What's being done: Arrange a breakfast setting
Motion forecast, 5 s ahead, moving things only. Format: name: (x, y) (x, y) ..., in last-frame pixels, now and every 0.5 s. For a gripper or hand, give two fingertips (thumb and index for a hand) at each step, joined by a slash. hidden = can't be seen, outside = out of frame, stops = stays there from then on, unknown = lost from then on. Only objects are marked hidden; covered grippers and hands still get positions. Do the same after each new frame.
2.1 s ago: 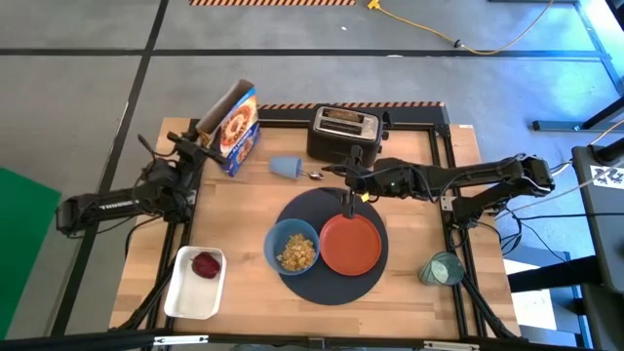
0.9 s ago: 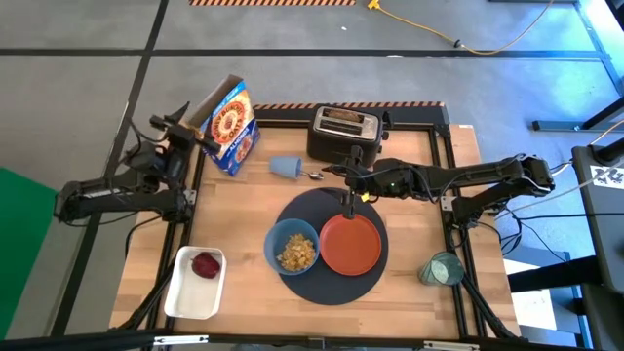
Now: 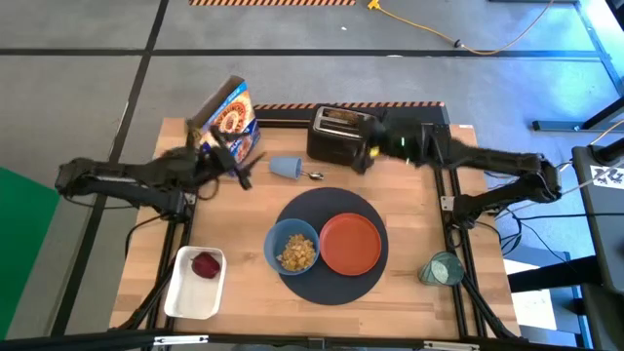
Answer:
robot's left gripper: (256, 132)/(267, 152) (282, 151)/(289, 170) (284, 148)/(292, 166) (284, 147)/(292, 165) (284, 147)/(292, 165) (284, 147)/(292, 165) (282, 147)/(290, 164) (280, 144)/(289, 161) stops
robot's right gripper: (340, 137)/(347, 122) (347, 110)/(353, 98) (342, 112)/(348, 103) (342, 118)/(346, 109) (343, 116)/(345, 111) (344, 116)/(345, 113) (342, 120)/(344, 115) (344, 123)/(345, 117) (345, 121)/(347, 117) (344, 122)/(345, 120) (347, 117)/(348, 115)

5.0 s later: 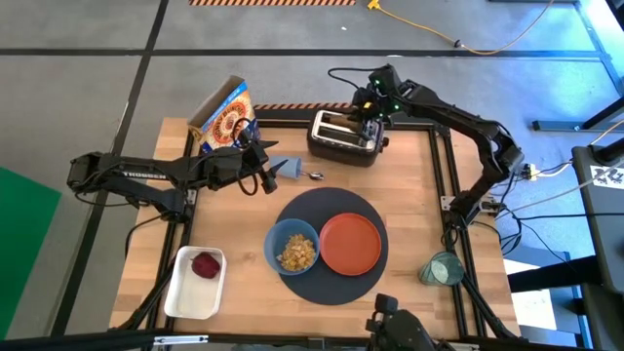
robot's right gripper: (347, 117)/(348, 115) (345, 116)/(346, 114) (346, 115)/(346, 112) (347, 112)/(348, 110) (349, 103)/(350, 101) (352, 103)/(353, 101) (353, 109)/(355, 104) (355, 109)/(358, 103) (353, 110)/(356, 104) stops

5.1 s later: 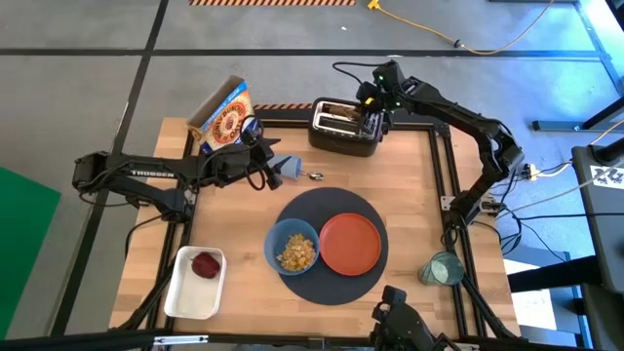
robot's left gripper: (282, 140)/(291, 156) (281, 140)/(291, 156) (281, 141)/(290, 157) (283, 140)/(292, 156) (284, 157)/(292, 171) (299, 125)/(304, 141) (320, 93)/(325, 113) (340, 89)/(343, 105) (338, 94)/(338, 111) (339, 100)/(339, 110) (340, 104)/(339, 111)
robot's right gripper: (353, 111)/(354, 107) (353, 110)/(355, 107) (351, 107)/(357, 95) (355, 85)/(363, 77) (357, 96)/(364, 90) (345, 95)/(351, 87) (360, 107)/(364, 97) (378, 124)/(381, 112) (380, 116)/(385, 106) (380, 110)/(386, 100) (379, 108)/(385, 98)

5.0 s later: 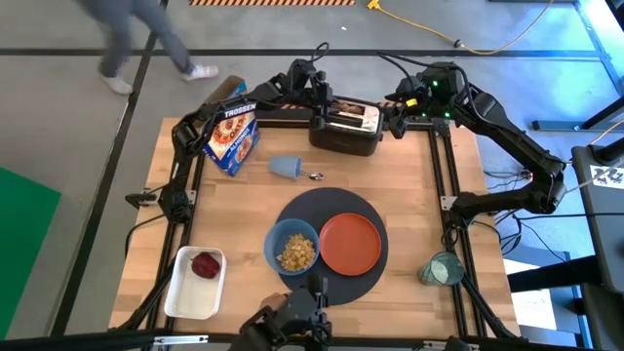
hand on the right: outside outside outside outside outside outside outside outside (407, 334)/(416, 319) (393, 337)/(403, 321) (379, 341)/(391, 323)
robot's left gripper: (340, 104)/(339, 111) (341, 96)/(341, 102) (340, 103)/(340, 109) (340, 107)/(340, 114) (341, 108)/(340, 113) (340, 106)/(340, 107) (344, 99)/(344, 100) stops
robot's right gripper: (379, 108)/(385, 98) (379, 109)/(385, 99) (379, 109)/(385, 99) (379, 109)/(385, 99) (379, 109)/(385, 99) (379, 109)/(385, 99) (379, 109)/(385, 99) (374, 110)/(380, 100) (355, 97)/(362, 87) (347, 102)/(353, 93) (338, 108)/(343, 99)

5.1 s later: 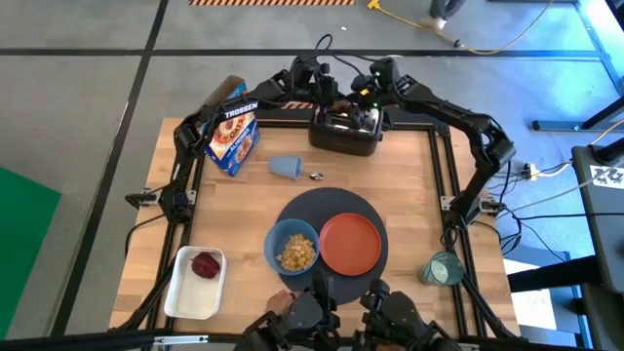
slice of toast: (345, 109) (345, 109) (345, 109) (343, 105) (342, 100) (343, 104) (344, 108) (344, 115) (343, 126) (343, 146) (345, 171)
hand on the left: (306, 306)/(300, 292) (306, 306)/(300, 292) (305, 307)/(300, 293) (300, 312)/(296, 295) (295, 318)/(292, 302) outside outside outside outside outside outside
robot's left gripper: (345, 98)/(345, 99) (345, 98)/(345, 99) (346, 98)/(346, 99) (340, 79)/(341, 88) (335, 86)/(337, 103) (341, 95)/(341, 107) (341, 110)/(341, 112) (342, 118)/(341, 119) (338, 128)/(337, 129) (343, 146)/(342, 146) (341, 167)/(341, 168)
robot's right gripper: (338, 108)/(343, 99) (337, 110)/(340, 105) (339, 107)/(339, 107) (341, 100)/(341, 100) (346, 94)/(346, 93) (342, 101)/(343, 101) (343, 104)/(343, 103) (344, 110)/(344, 108) (349, 117)/(348, 109) (355, 141)/(355, 131) (363, 135)/(367, 125)

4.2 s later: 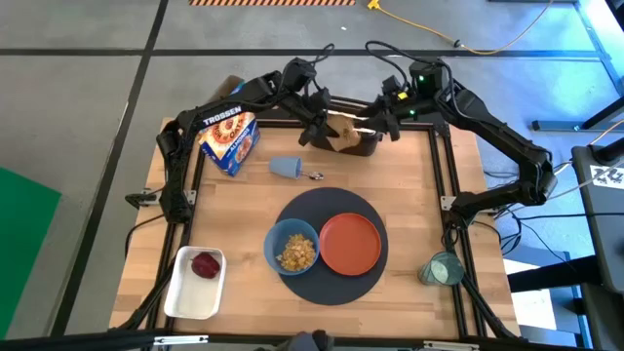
slice of toast: (342, 132) (344, 156) (346, 180) (344, 199) (342, 219) (341, 227) stops
robot's left gripper: (339, 136)/(339, 137) (343, 149)/(343, 150) (342, 184)/(341, 185) (346, 220)/(345, 221) (336, 232)/(336, 233) (339, 230)/(339, 231) (338, 230)/(339, 232) (338, 224)/(339, 231) (335, 214)/(336, 222) (320, 171)/(324, 179) (305, 163)/(310, 171)
robot's right gripper: (357, 123)/(357, 115) (354, 150)/(354, 139) (374, 125)/(379, 117) (383, 142)/(385, 131) (388, 144)/(390, 134) (390, 138)/(392, 129) (389, 129)/(391, 120) (387, 128)/(390, 119) (387, 127)/(390, 117) (382, 129)/(385, 120) (377, 142)/(385, 131)

